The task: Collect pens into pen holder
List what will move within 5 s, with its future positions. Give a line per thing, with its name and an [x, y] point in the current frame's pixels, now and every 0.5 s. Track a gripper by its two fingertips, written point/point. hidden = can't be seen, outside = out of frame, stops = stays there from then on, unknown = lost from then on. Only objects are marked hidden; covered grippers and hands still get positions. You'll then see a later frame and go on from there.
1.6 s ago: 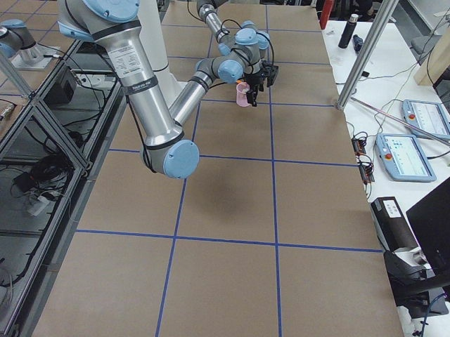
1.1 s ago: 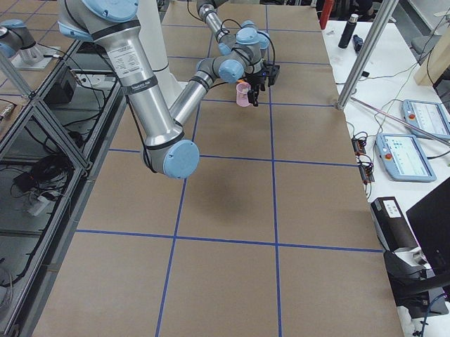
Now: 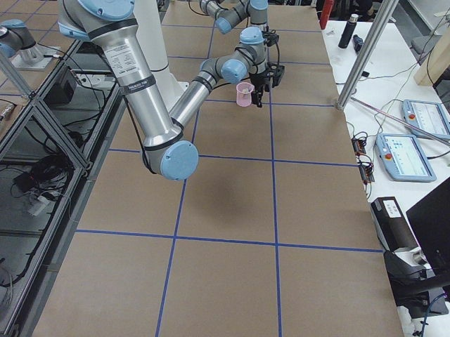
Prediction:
robot's left gripper: [258, 69]/[256, 70] [268, 66]/[266, 67] [268, 64]/[266, 65] [260, 65]/[258, 66] [251, 70]/[249, 72] [251, 71]/[246, 74] [252, 66]/[242, 73] [256, 60]/[247, 68] [270, 45]/[263, 53] [272, 24]/[269, 32] [269, 5]/[267, 11]
robot's right gripper: [267, 92]/[260, 107] [268, 93]/[261, 107] [269, 94]/[262, 108] [269, 95]/[262, 109] [269, 95]/[262, 109] [269, 95]/[262, 109] [270, 95]/[263, 109] [273, 103]/[268, 118] [278, 129]/[275, 145] [283, 156]/[282, 175] [280, 180]/[280, 202]

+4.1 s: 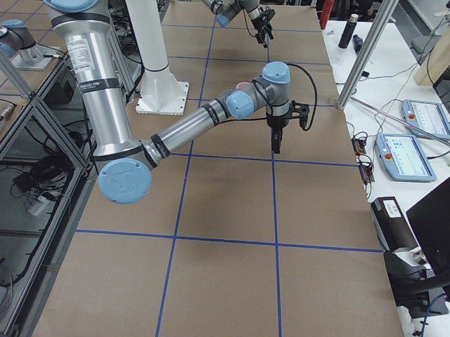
robot's left gripper: [272, 40]/[266, 48] [271, 20]/[269, 27] [268, 1]/[266, 8] outside outside outside outside outside outside outside/[259, 2] outside/[258, 3]
robot's right gripper: [279, 135]/[277, 152] [283, 162]/[282, 182] [279, 186]/[278, 209] [276, 200]/[275, 224] [273, 201]/[272, 225] [271, 201]/[270, 225] [267, 204]/[267, 228] stops

